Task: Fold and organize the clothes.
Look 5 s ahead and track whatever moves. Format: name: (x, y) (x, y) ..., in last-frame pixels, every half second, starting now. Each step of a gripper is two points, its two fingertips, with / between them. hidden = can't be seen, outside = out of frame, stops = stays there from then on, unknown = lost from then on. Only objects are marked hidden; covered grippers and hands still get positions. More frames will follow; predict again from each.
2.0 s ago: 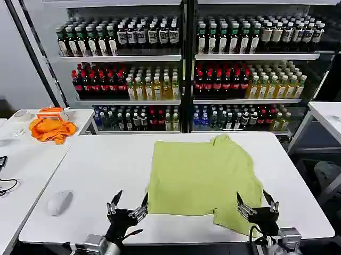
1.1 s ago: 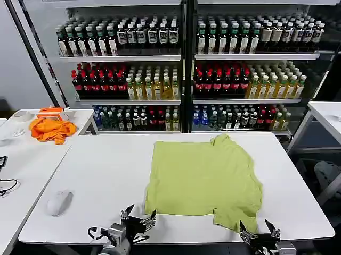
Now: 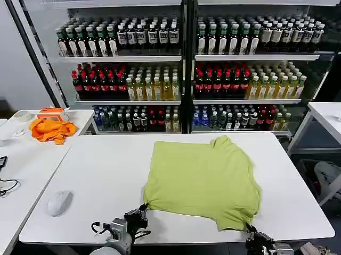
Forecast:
green t-shirt: (204, 181) (203, 181) (200, 178) (199, 174) (200, 174) (200, 174) (201, 174) (201, 174) (201, 174) (201, 175) (200, 179)
robot's left gripper: (147, 207)/(147, 207) (143, 202)/(143, 202) (137, 194)/(138, 194) (139, 187)/(140, 187) (143, 183)/(143, 184) (134, 184)/(151, 187) (138, 190)/(156, 192) (137, 185)/(154, 186) (143, 185)/(160, 185) (151, 194)/(152, 194) (151, 197)/(152, 197)
robot's right gripper: (248, 226)/(248, 226) (254, 215)/(254, 215) (255, 199)/(255, 199) (254, 189)/(254, 189) (253, 191)/(253, 191) (245, 191)/(264, 190) (251, 196)/(271, 195) (249, 200)/(269, 200) (245, 200)/(264, 201) (254, 201)/(254, 201) (253, 202)/(253, 202)

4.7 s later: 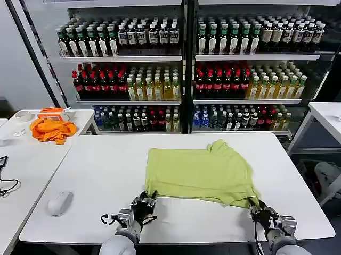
green t-shirt: (201, 175) (199, 182) (198, 189) (196, 194) stops
robot's left gripper: (151, 195)/(152, 195) (152, 200)/(152, 200) (147, 209)/(148, 209) (129, 206)/(149, 208) (120, 187)/(140, 189) (129, 168)/(146, 169) (135, 160)/(149, 162) (144, 165)/(144, 165) (145, 164)/(145, 164) (143, 156)/(143, 156) (142, 160)/(143, 160)
robot's right gripper: (254, 201)/(254, 201) (254, 203)/(254, 203) (255, 216)/(255, 216) (247, 215)/(269, 213) (243, 186)/(263, 185) (226, 162)/(243, 162) (214, 155)/(228, 155) (218, 156)/(218, 156) (218, 151)/(218, 151) (223, 147)/(223, 147) (230, 159)/(230, 159)

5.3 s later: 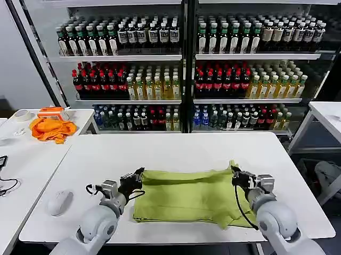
green t-shirt: (196, 197) (195, 200) (195, 201) (195, 201) (195, 201) (195, 201) (195, 201) (193, 200) (177, 199) (164, 197) (171, 196)
robot's left gripper: (143, 168)/(143, 168) (144, 177)/(145, 177) (146, 182)/(147, 183) (139, 183)/(156, 186) (138, 191)/(156, 192) (136, 196)/(153, 195) (144, 198)/(145, 198) (142, 194)/(142, 194) (119, 189)/(119, 189) (103, 174)/(103, 174) (145, 169)/(145, 169)
robot's right gripper: (233, 169)/(233, 169) (240, 184)/(240, 184) (237, 192)/(245, 192) (230, 194)/(249, 194) (234, 198)/(254, 198) (234, 201)/(254, 201) (235, 201)/(255, 202) (236, 202)/(257, 202) (236, 201)/(257, 202) (236, 203)/(257, 203) (239, 203)/(260, 204)

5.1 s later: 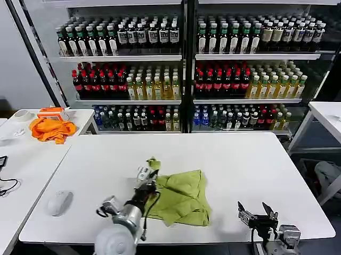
green t-shirt: (174, 196) (177, 197) (177, 198) (177, 198) (177, 198) (178, 198) (178, 198) (179, 198) (175, 196) (122, 186) (130, 181)
robot's left gripper: (152, 170)/(153, 170) (172, 180)/(186, 176) (180, 182)/(194, 178) (144, 180)/(159, 177) (139, 187)/(154, 183) (146, 191)/(160, 187) (155, 187)/(155, 186) (154, 183)/(154, 182) (152, 179)/(152, 178) (111, 168)/(111, 168) (88, 152)/(88, 152)
robot's right gripper: (240, 203)/(260, 204) (240, 202)/(260, 203) (239, 202)/(259, 203) (237, 200)/(257, 201) (239, 200)/(259, 201) (239, 199)/(259, 200) (240, 200)/(260, 202) (240, 201)/(260, 202) (241, 201)/(261, 202) (238, 196)/(259, 197) (237, 193)/(257, 194)

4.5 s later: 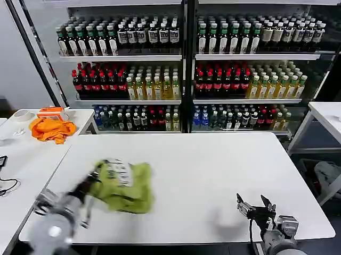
green t-shirt: (122, 186) (130, 181) (137, 176) (147, 173) (159, 174) (161, 174) (161, 175) (166, 173) (174, 169) (181, 166) (187, 164)
robot's left gripper: (111, 168)/(111, 168) (88, 152)/(88, 152) (135, 169)/(136, 169) (166, 159)/(182, 163) (183, 151)/(199, 152) (141, 149)/(157, 146) (118, 159)/(134, 156) (112, 165)/(128, 161) (113, 168)/(130, 164) (115, 171)/(132, 168) (117, 173)/(134, 169)
robot's right gripper: (238, 196)/(259, 197) (237, 193)/(257, 194) (238, 193)/(258, 194) (238, 191)/(258, 192) (232, 185)/(251, 186) (203, 170)/(218, 172) (185, 161)/(196, 163) (186, 161)/(186, 161) (185, 158)/(185, 158) (197, 153)/(197, 153) (202, 146)/(216, 148)

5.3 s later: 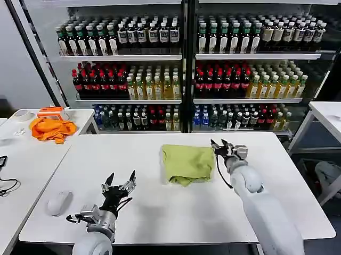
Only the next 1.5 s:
robot's left gripper: (116, 173)/(133, 170) (115, 168)/(134, 167) stops
robot's right gripper: (207, 142)/(222, 142) (220, 154)/(238, 152) (231, 167)/(251, 165) (233, 171)/(253, 169)

